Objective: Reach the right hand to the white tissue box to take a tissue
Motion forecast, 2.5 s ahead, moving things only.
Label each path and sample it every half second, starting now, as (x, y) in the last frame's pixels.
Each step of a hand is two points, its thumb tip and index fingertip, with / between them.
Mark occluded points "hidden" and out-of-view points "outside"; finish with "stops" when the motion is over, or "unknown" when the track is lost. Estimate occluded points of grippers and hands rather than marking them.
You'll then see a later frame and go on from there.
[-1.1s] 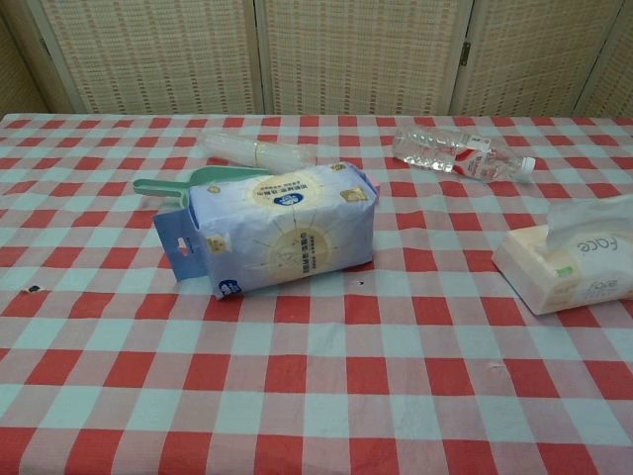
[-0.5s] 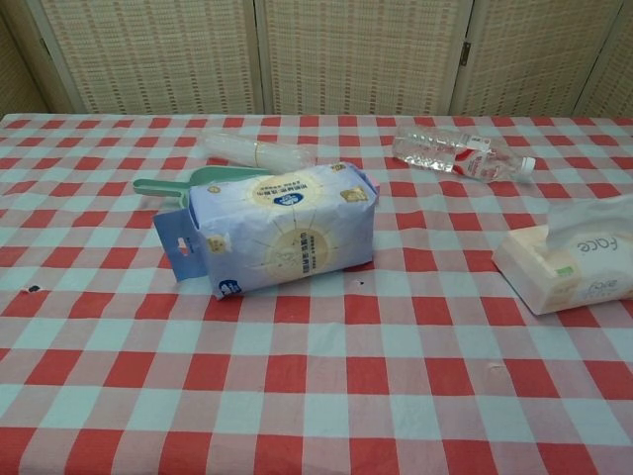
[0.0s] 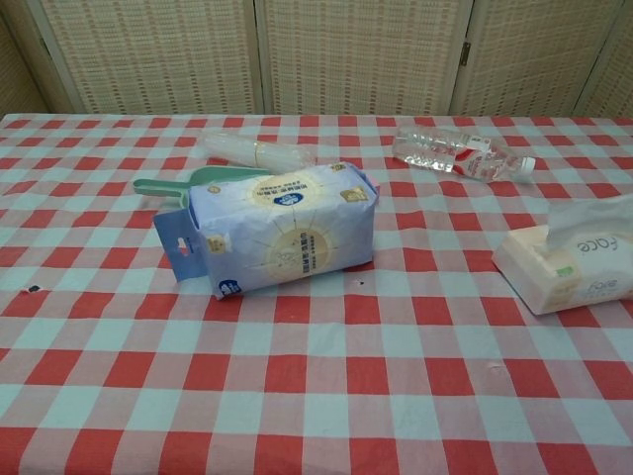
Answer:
white tissue sheet: (593, 222) (591, 222) (595, 200) (597, 132) (596, 62) (590, 42)
black robot hand: outside (616, 237)/(583, 184) (622, 195)/(618, 175) outside outside outside

